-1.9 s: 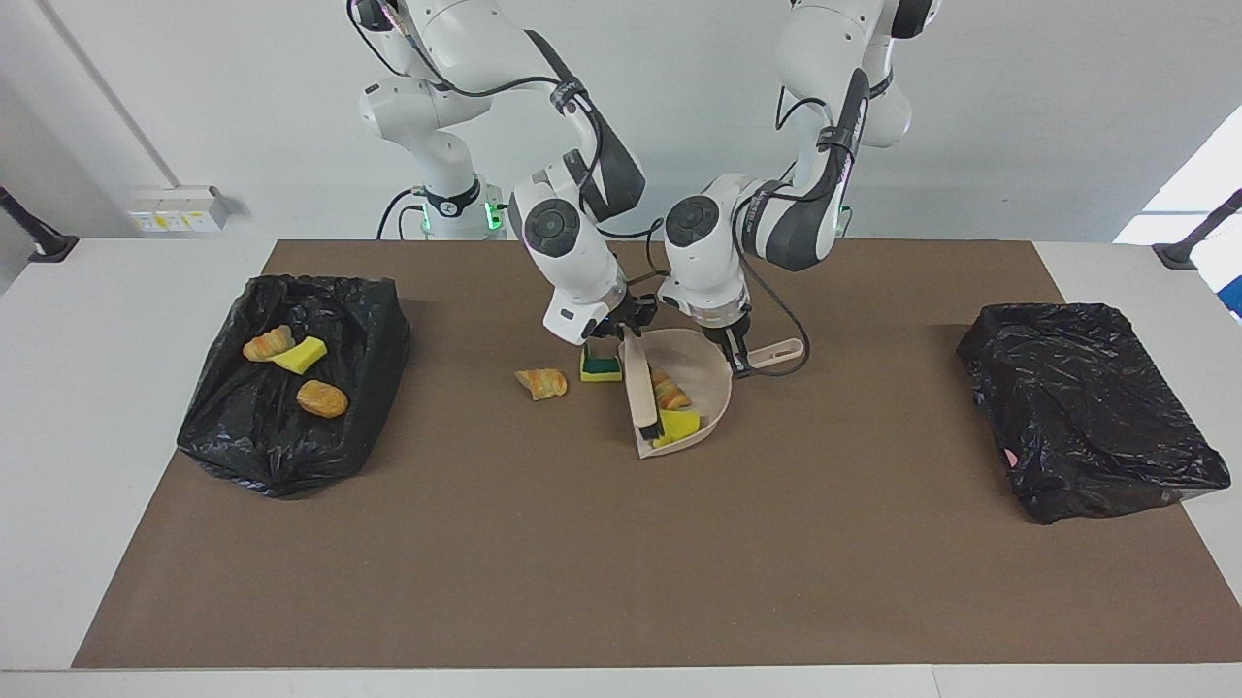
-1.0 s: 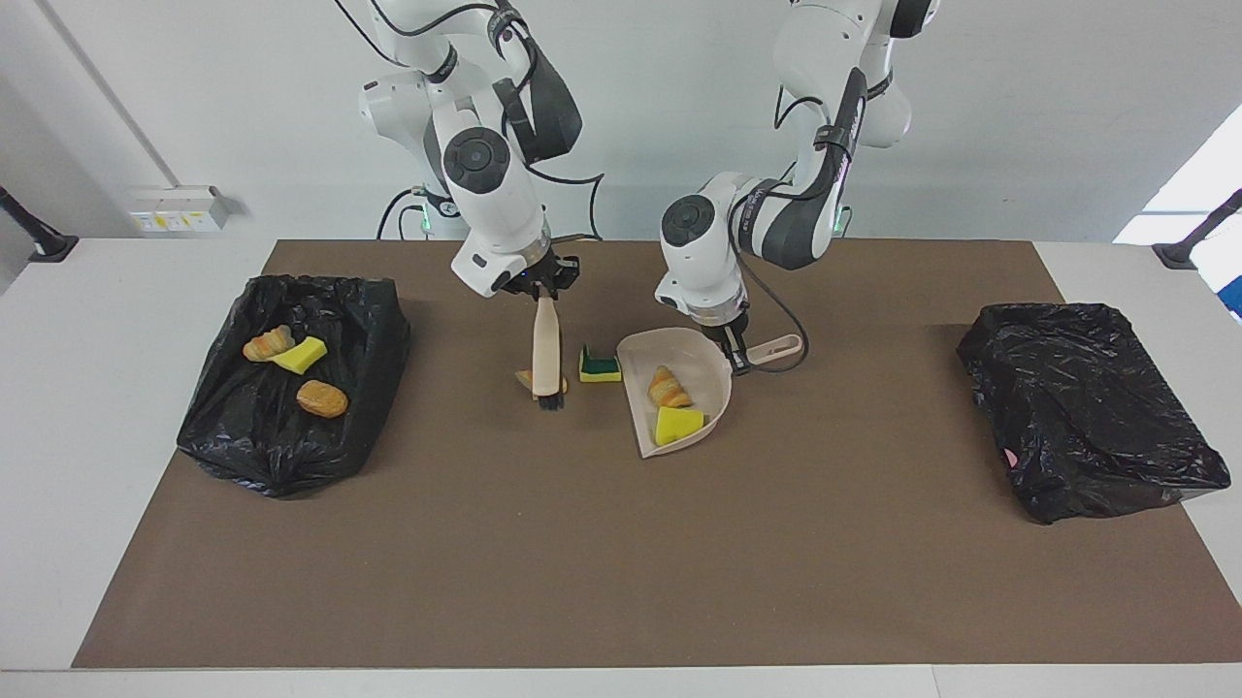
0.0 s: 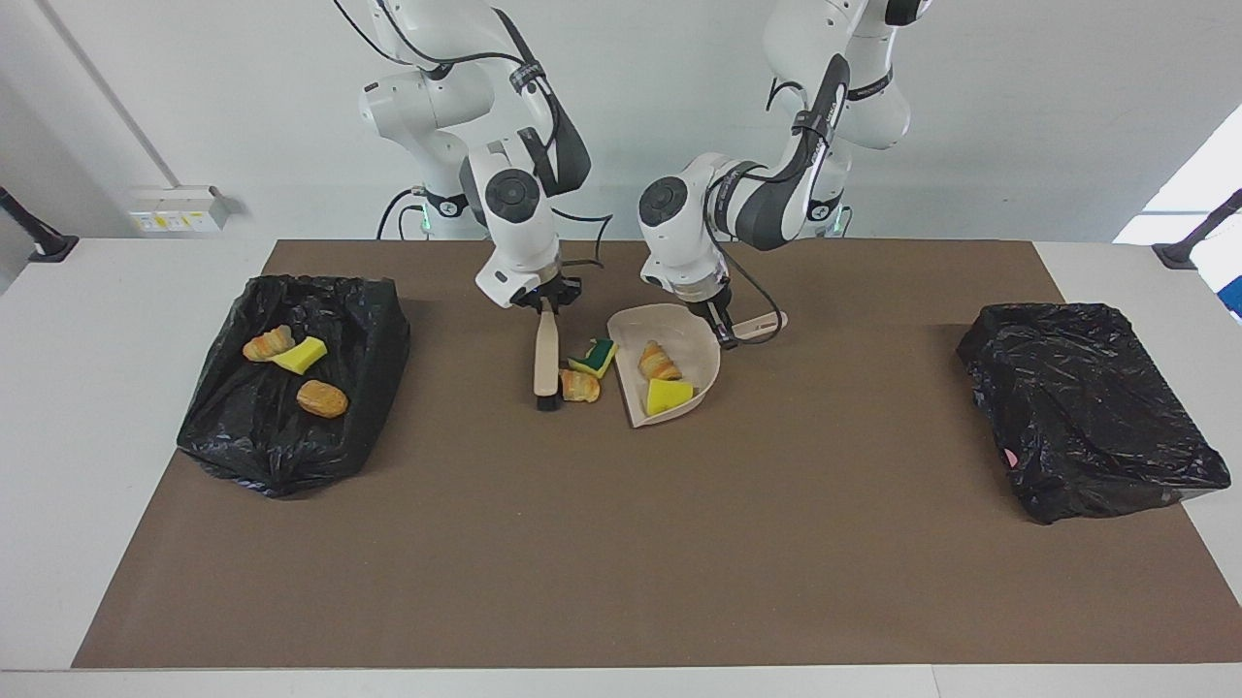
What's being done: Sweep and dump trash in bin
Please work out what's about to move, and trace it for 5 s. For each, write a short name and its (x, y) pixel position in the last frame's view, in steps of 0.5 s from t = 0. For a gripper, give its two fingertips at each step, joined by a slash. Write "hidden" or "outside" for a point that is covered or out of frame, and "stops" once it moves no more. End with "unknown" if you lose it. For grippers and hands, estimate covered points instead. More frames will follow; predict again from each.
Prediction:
beige hand brush: (547, 353) (608, 341) (620, 333) (593, 321) (568, 320) (575, 316) (615, 297) (651, 277) (663, 281) (670, 278) (673, 274)
beige dustpan: (673, 359) (680, 357) (683, 357) (684, 357) (692, 357) (737, 356) (861, 366) (1039, 363) (1163, 345) (1176, 362) (1187, 369)
small croissant: (578, 386) (626, 382) (647, 379) (655, 373) (665, 375) (712, 375) (842, 385) (1036, 380) (1166, 359) (1166, 377) (1124, 396)
striped croissant: (658, 361) (678, 359) (686, 358) (690, 358) (700, 360) (747, 359) (873, 367) (1059, 364) (1194, 346) (1203, 357) (1169, 368)
green and yellow sponge: (594, 357) (644, 348) (662, 342) (671, 340) (680, 340) (725, 337) (843, 344) (1021, 338) (1151, 319) (1160, 333) (1131, 345)
yellow sponge: (668, 396) (674, 394) (679, 393) (684, 391) (695, 393) (745, 393) (883, 402) (1085, 396) (1218, 378) (1216, 395) (1192, 406)
robot's left gripper: (724, 335)/(730, 348) (731, 330)/(737, 344) (733, 330)/(739, 343) (733, 330)/(739, 343) (744, 334)/(750, 347) (785, 327)/(793, 341) (915, 330)/(929, 344) (1102, 320)/(1124, 333) outside outside outside
robot's right gripper: (540, 311)/(553, 310) (612, 297)/(624, 294) (623, 286)/(635, 283) (590, 274)/(603, 272) (555, 278)/(568, 276) (563, 273)/(576, 271) (609, 259)/(622, 259) (646, 234)/(658, 234) (655, 249)/(667, 249) (657, 248)/(677, 248) (641, 231)/(689, 231)

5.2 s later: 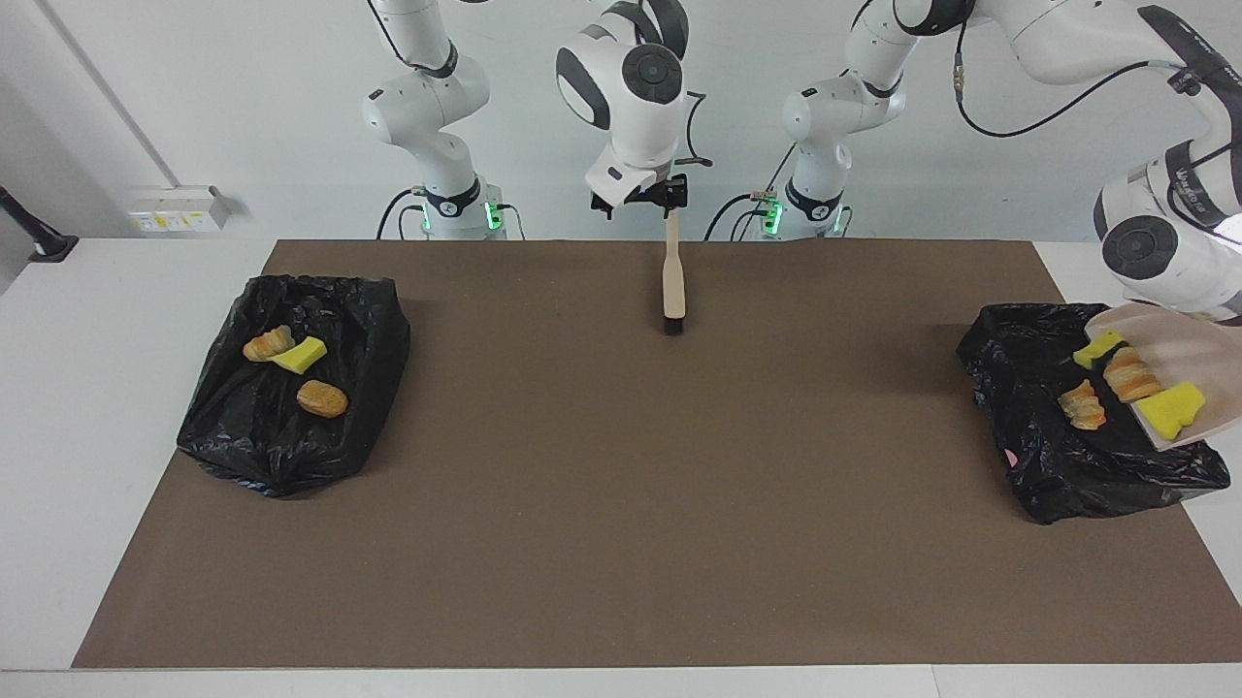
beige dustpan: (1192, 368) (1207, 355) (1207, 349) (1110, 378) (1000, 388) (912, 402) (841, 425) (796, 448) (768, 469) (738, 474) (706, 475)
green and yellow sponge: (1098, 351) (1069, 357) (1069, 357) hidden hidden (1069, 357) stops
yellow sponge: (1170, 409) (1141, 417) (1133, 419) hidden (1133, 419) stops
robot's left gripper: outside outside outside (1197, 320)/(1215, 338) (1075, 337)/(1091, 354) (975, 343)/(992, 359) (871, 355)/(892, 365) (805, 376)/(827, 381) (763, 396)/(785, 399) (730, 408)/(752, 410) (700, 406)/(720, 409)
robot's right gripper: (612, 216)/(663, 214) (543, 214)/(600, 206) (455, 228)/(516, 214) (383, 236)/(449, 227) (305, 237)/(376, 235) (302, 244)/(369, 245) (303, 243)/(370, 246) (292, 247)/(360, 251) stops

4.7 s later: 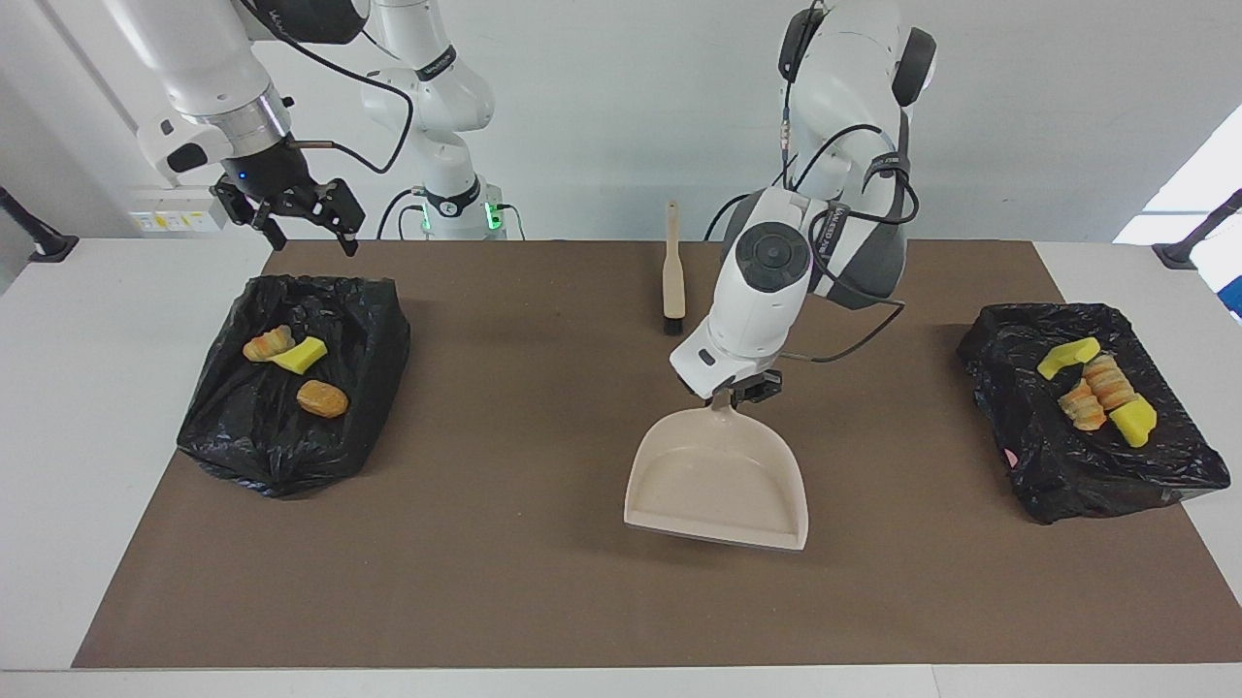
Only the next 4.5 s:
beige dustpan: (718, 471) (695, 479) (685, 479) (678, 474) stops
robot's left gripper: (710, 403)/(732, 405) (691, 413)/(711, 416) (675, 418)/(694, 419) (670, 413)/(690, 414) (666, 411)/(693, 412) (665, 400)/(721, 403) (773, 350)/(834, 347) (930, 260)/(996, 263) (975, 224)/(1044, 226) (978, 232)/(1049, 233)

